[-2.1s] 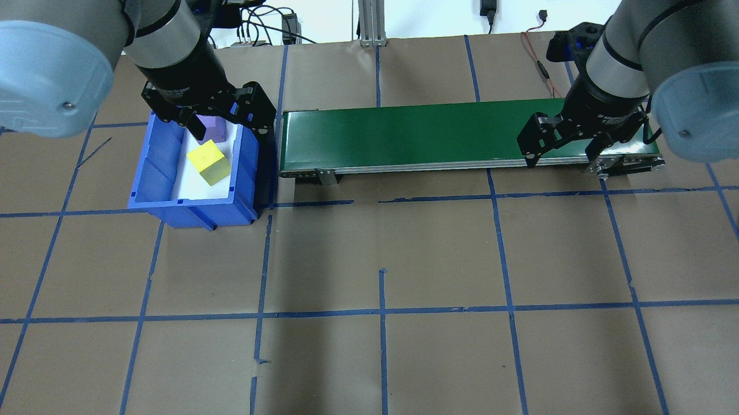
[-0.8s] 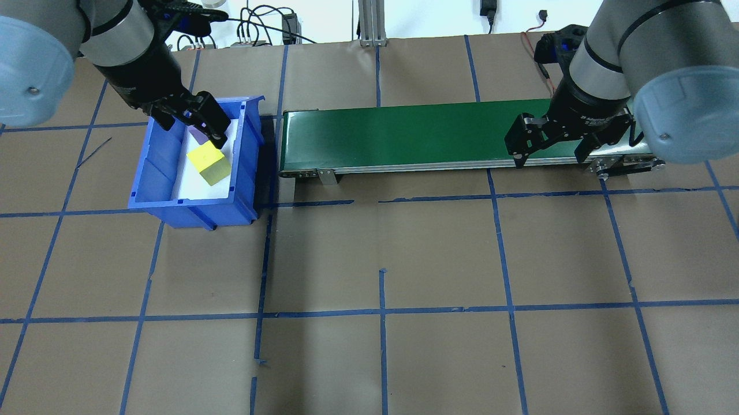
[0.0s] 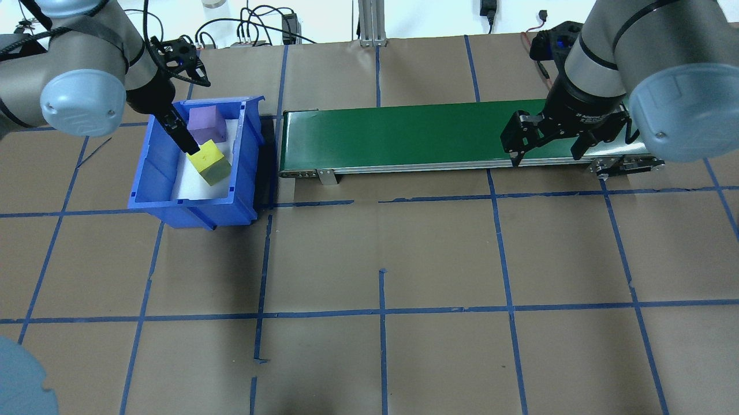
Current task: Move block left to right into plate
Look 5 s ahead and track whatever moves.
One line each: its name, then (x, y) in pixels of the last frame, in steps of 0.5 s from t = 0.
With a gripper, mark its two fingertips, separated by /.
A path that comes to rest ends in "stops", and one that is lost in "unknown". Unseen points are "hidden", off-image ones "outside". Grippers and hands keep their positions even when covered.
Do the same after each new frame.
yellow cube: (209, 163) (209, 163) (209, 163) (209, 163) (209, 159) (201, 135) (224, 118) (278, 126) (310, 132) (324, 132) (339, 131)
robot's left gripper: (172, 118)/(193, 150) (192, 143)/(210, 172) (196, 141)/(214, 170) (205, 154)/(216, 171) (210, 157)/(217, 167) (198, 132)/(207, 141) (219, 113)/(232, 117) (282, 122)/(295, 123) (290, 125)/(329, 128) (284, 111)/(326, 112) (244, 94)/(284, 103)
robot's right gripper: (515, 161)/(572, 155) (515, 161)/(572, 156) (515, 161)/(572, 156) (515, 163)/(571, 157) (515, 165)/(571, 159) (515, 166)/(571, 160) (515, 167)/(571, 161) (514, 169)/(570, 163) (514, 170)/(570, 164) (513, 174)/(568, 167) (513, 178)/(567, 171)

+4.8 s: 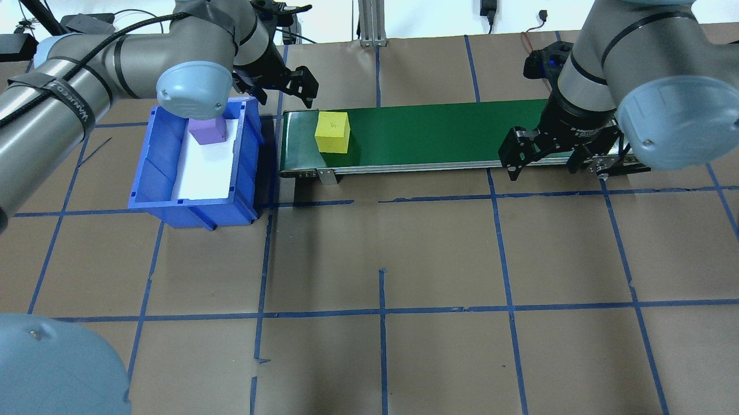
yellow cube: (333, 131) (348, 131) (363, 130) (378, 129) (394, 129) (411, 128) (427, 127) (442, 127) (458, 126) (474, 125) (490, 122)
purple cube: (208, 124) (208, 124) (208, 124) (208, 124) (208, 124) (208, 125) (208, 126) (208, 130) (201, 122) (206, 117) (263, 130)
robot's left gripper: (266, 100)/(308, 104) (204, 89)/(238, 108) (175, 104)/(199, 132) (185, 105)/(198, 138) (194, 111)/(202, 144) (199, 107)/(203, 142) (206, 109)/(209, 143) (216, 131)/(217, 149) (209, 122)/(213, 138) (202, 109)/(216, 123) (261, 128)/(280, 135)
robot's right gripper: (513, 176)/(568, 169) (512, 178)/(567, 172) (513, 180)/(567, 173) (513, 184)/(567, 177) (513, 184)/(566, 177) (512, 173)/(565, 167) (480, 142)/(528, 143) (467, 124)/(511, 128) (457, 107)/(498, 113) (453, 109)/(490, 116) (480, 123)/(489, 124)

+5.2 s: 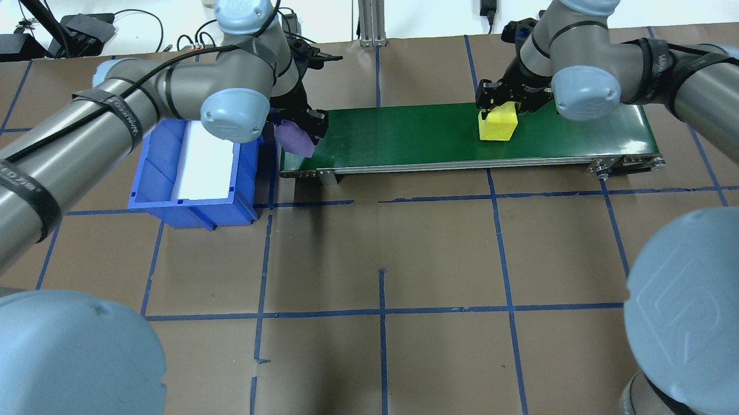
yellow cube: (498, 121) (601, 120) (714, 143) hidden hidden hidden hidden hidden hidden hidden hidden
purple cube: (296, 137) (315, 139) (325, 137) (341, 134) (357, 133) (371, 132) (387, 131) (403, 130) (419, 130) (435, 129) (452, 128)
robot's left gripper: (292, 134)/(311, 140) (302, 131)/(338, 140) (300, 123)/(338, 132) (277, 111)/(321, 122) (228, 121)/(280, 132) (206, 132)/(262, 143) (199, 136)/(258, 141) (199, 141)/(258, 143) stops
robot's right gripper: (491, 118)/(500, 119) (589, 112)/(599, 111) (715, 143)/(724, 142) outside outside outside outside outside (668, 206)/(711, 210) (546, 162)/(590, 171) (508, 158)/(551, 170)

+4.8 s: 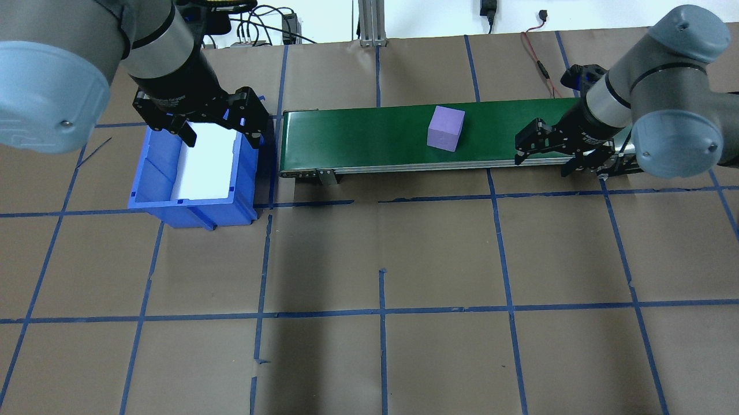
purple cube: (446, 128) (462, 127) (477, 127) (494, 126) (508, 125) (518, 122) (585, 120) (693, 138) hidden hidden hidden
robot's right gripper: (519, 161)/(562, 172) (498, 147)/(539, 162) (495, 126)/(534, 141) (495, 109)/(532, 126) (493, 116)/(520, 129) (503, 120)/(518, 126) (563, 116)/(581, 116) (689, 145)/(708, 142) outside outside outside

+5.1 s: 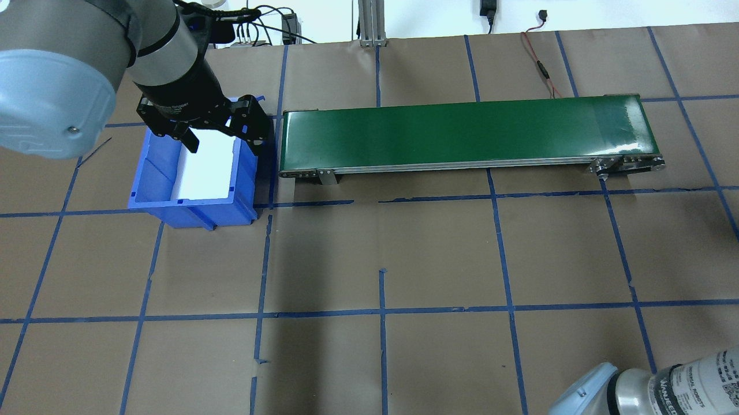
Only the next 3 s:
robot's right gripper: outside outside outside (670, 162)/(714, 155) (597, 153)/(644, 150) (550, 137)/(606, 132) (489, 134)/(549, 131)

